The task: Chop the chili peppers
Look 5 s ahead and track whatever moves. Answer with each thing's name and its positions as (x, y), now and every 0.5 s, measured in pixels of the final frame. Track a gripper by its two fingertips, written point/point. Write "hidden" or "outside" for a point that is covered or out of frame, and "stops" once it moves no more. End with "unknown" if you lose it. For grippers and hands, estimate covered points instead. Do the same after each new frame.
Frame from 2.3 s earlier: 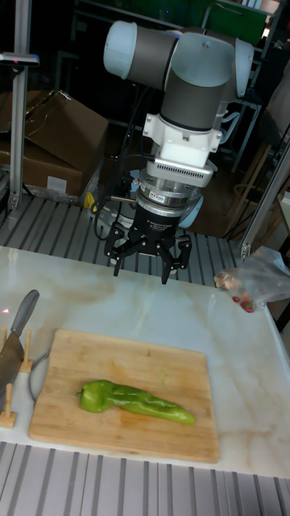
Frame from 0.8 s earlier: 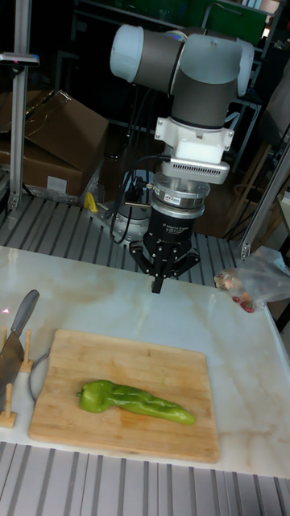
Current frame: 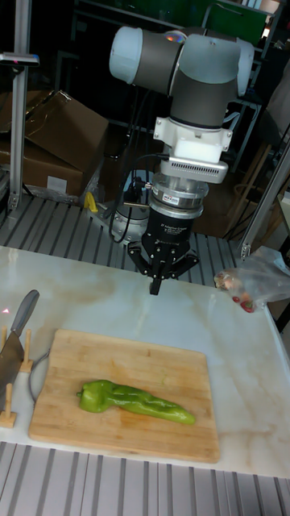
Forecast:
black two-finger gripper: (152, 294)/(156, 294) (133, 299)/(137, 300) (122, 296)/(125, 297) (113, 291)/(117, 291) (107, 286)/(111, 287) (111, 288)/(115, 289) (115, 289)/(118, 290) (114, 293)/(118, 294) (95, 305)/(99, 306) (75, 314)/(79, 315) (55, 323)/(59, 324)

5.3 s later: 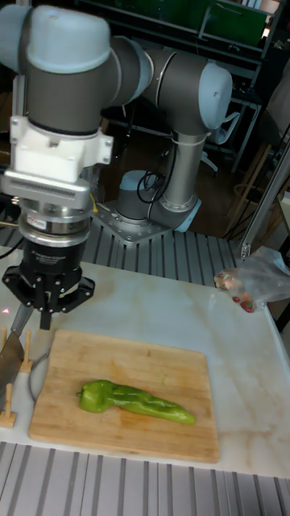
black two-finger gripper: (43, 328)/(47, 329) (21, 332)/(37, 334) (0, 335)/(27, 338) (0, 334)/(26, 337) (0, 333)/(25, 336) (0, 337)/(22, 340) (0, 343)/(19, 347) (0, 347)/(16, 352) (0, 348)/(17, 353) (0, 349)/(19, 354) (0, 351)/(17, 355)

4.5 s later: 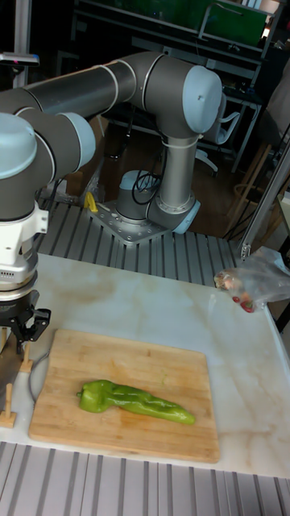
black two-finger gripper: (0, 349)/(19, 354) (0, 351)/(17, 355) (0, 352)/(16, 357) (0, 354)/(15, 359) stops

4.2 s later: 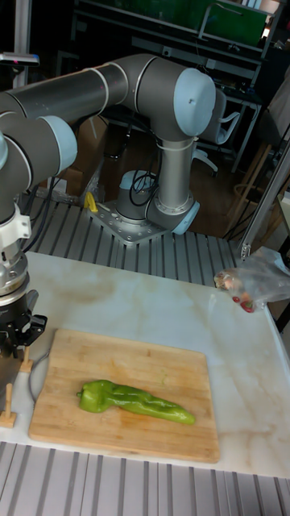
steel cleaver: (11, 353) (11, 353) (11, 353) (11, 353) (10, 352) (7, 351) (4, 347) (23, 346) (42, 345) (56, 344) (72, 342)
black two-finger gripper: (0, 354)/(15, 359) (0, 354)/(14, 358) (0, 355)/(13, 358) (1, 355)/(13, 358) (5, 355)/(12, 357) (5, 353)/(11, 354) (2, 348)/(7, 350) (17, 338)/(22, 338) (32, 328)/(37, 327) (43, 323)/(48, 323) (57, 323)/(62, 322)

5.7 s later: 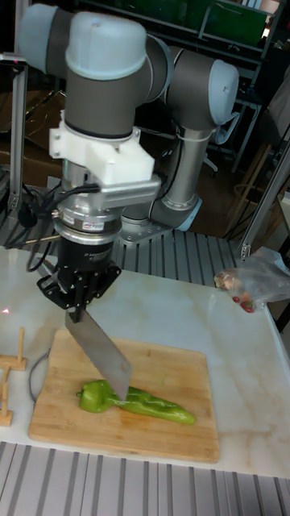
steel cleaver: (92, 340) (91, 365) (93, 375) (96, 381) (98, 388) (101, 388) (102, 388) (101, 388) (100, 389) (100, 392) (99, 395)
black two-finger gripper: (74, 322)/(79, 321) (85, 345)/(90, 344) (89, 355)/(95, 355) (93, 363)/(98, 363) (96, 371)/(101, 371) (100, 368)/(106, 368) (103, 366)/(108, 367) (102, 367)/(107, 368) (101, 368)/(107, 369) (100, 371)/(105, 372) (99, 374)/(104, 375)

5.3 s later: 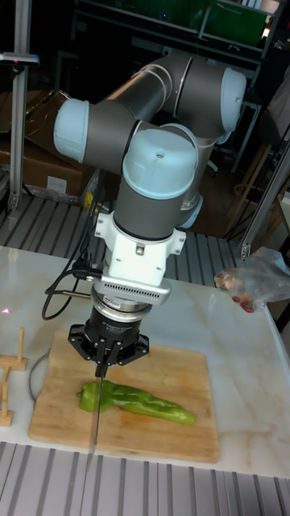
steel cleaver: (98, 397) (97, 398) (96, 400) (97, 401) (97, 402) (97, 403) (97, 403) (96, 403) (96, 404) stops
black two-finger gripper: (98, 376)/(103, 377) (96, 378)/(102, 379) (95, 379)/(101, 380) (96, 380)/(101, 381) (96, 381)/(102, 382) (96, 381)/(102, 382) (96, 381)/(102, 382) (96, 381)/(101, 383) (96, 382)/(101, 383) stops

